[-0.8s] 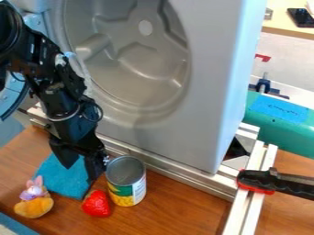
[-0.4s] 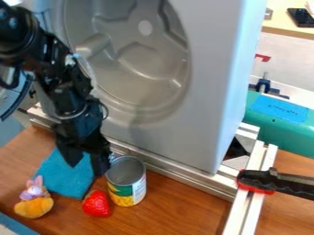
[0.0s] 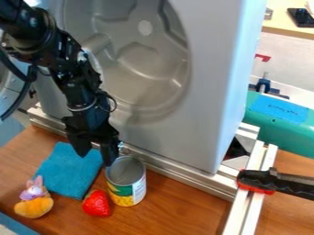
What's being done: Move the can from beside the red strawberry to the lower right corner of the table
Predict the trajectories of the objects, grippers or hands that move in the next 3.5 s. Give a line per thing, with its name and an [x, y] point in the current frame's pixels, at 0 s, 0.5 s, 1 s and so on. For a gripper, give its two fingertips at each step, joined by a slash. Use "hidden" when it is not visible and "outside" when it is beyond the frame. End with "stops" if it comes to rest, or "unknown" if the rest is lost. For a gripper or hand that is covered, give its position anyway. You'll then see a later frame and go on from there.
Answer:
green and yellow tin can: [126, 181] [126, 181] [126, 181] [138, 189] [158, 201] [178, 214] [182, 216] [182, 215]
black robot gripper: [82, 157]/[108, 166] [89, 161]/[114, 172] [96, 166]/[121, 178] [111, 173]/[137, 186] [133, 182]/[158, 195] [155, 190]/[180, 204] [121, 165]/[148, 180] [59, 151]/[87, 166]

